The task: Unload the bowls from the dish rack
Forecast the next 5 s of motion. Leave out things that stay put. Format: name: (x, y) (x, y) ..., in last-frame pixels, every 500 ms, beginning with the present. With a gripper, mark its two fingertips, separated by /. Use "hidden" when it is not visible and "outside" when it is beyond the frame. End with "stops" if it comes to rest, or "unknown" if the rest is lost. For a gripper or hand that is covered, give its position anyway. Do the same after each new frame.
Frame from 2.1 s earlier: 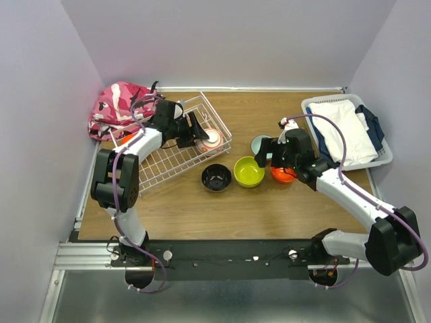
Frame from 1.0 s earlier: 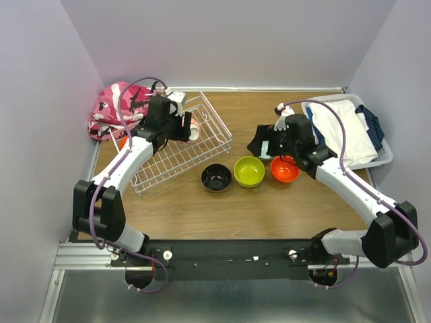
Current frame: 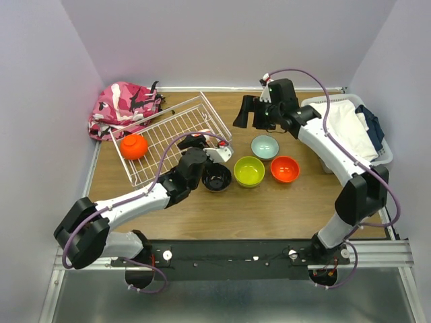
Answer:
red and white patterned bowl: (201, 137) (209, 135) (211, 146) (215, 150) (216, 151) (219, 151) (228, 141) (241, 132) (259, 128) (263, 145) (263, 146)
robot's left gripper: (190, 135)/(201, 149) (200, 133)/(208, 146) (209, 147)/(213, 159) (214, 151)/(216, 162) (216, 153)/(218, 164) (219, 154)/(220, 164) (210, 153)/(215, 165) (201, 152)/(215, 163) (205, 147)/(224, 162) (188, 140)/(210, 148) (185, 142)/(207, 149)
robot's right gripper: (234, 124)/(253, 126) (227, 126)/(244, 129) (226, 127)/(242, 130) (224, 141)/(239, 143) (223, 154)/(231, 154) (228, 153)/(228, 153) (236, 144)/(236, 144) (247, 131)/(247, 131) (272, 125)/(272, 125) (276, 144)/(276, 144) (276, 145)/(276, 145)

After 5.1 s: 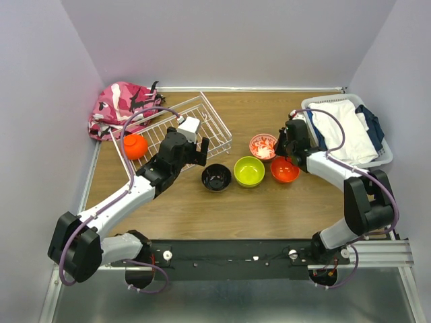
orange bowl: (133, 146) (133, 146) (133, 146) (133, 146) (133, 146) (133, 146) (133, 146) (133, 145) (133, 144) (134, 142) (139, 139)
robot's left gripper: (185, 142)/(206, 149) (184, 142)/(206, 149) (166, 141)/(189, 146) (141, 134)/(162, 138) (132, 134)/(150, 143) (129, 138)/(146, 148) (131, 138)/(147, 149) (129, 143)/(147, 154) (129, 140)/(145, 152) (133, 140)/(145, 149) (139, 140)/(153, 147)
robot's right gripper: (276, 146)/(277, 146) (270, 141)/(285, 144) (275, 125)/(295, 128) (276, 126)/(297, 129) (278, 136)/(299, 138) (280, 136)/(301, 138) (280, 137)/(301, 139) (280, 137)/(301, 139) (279, 137)/(300, 139) (279, 137)/(300, 139) (271, 142)/(291, 142)

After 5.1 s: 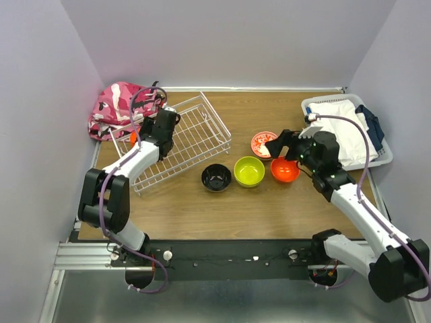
orange bowl: (140, 138) (166, 127) (193, 118) (209, 115) (217, 119) (224, 125) (236, 130) (255, 143) (272, 156) (284, 164) (286, 168)
robot's left gripper: (140, 137)/(155, 142) (159, 124)/(175, 122) (185, 124)/(196, 119) (199, 121)/(204, 117) (207, 124)/(211, 120) (212, 129)/(215, 125) (207, 135)/(217, 132) (185, 135)/(204, 137) (159, 139)/(182, 140) stops
robot's right gripper: (266, 143)/(285, 142) (252, 139)/(267, 138) (242, 135)/(255, 137) (232, 126)/(243, 132) (223, 121)/(230, 128) (224, 129)/(224, 130) (242, 134)/(242, 134) (266, 142)/(267, 142) (283, 165)/(285, 166) (293, 169)/(294, 169) (287, 165)/(300, 173)

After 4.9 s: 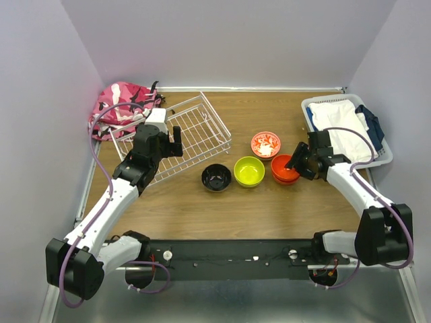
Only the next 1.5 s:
robot's left gripper: (157, 139)/(180, 140) (157, 139)/(180, 140) (152, 137)/(176, 138) (115, 156)/(142, 152)
robot's right gripper: (287, 166)/(299, 173) (290, 164)/(305, 173) (299, 154)/(315, 162) (330, 140)/(354, 150)

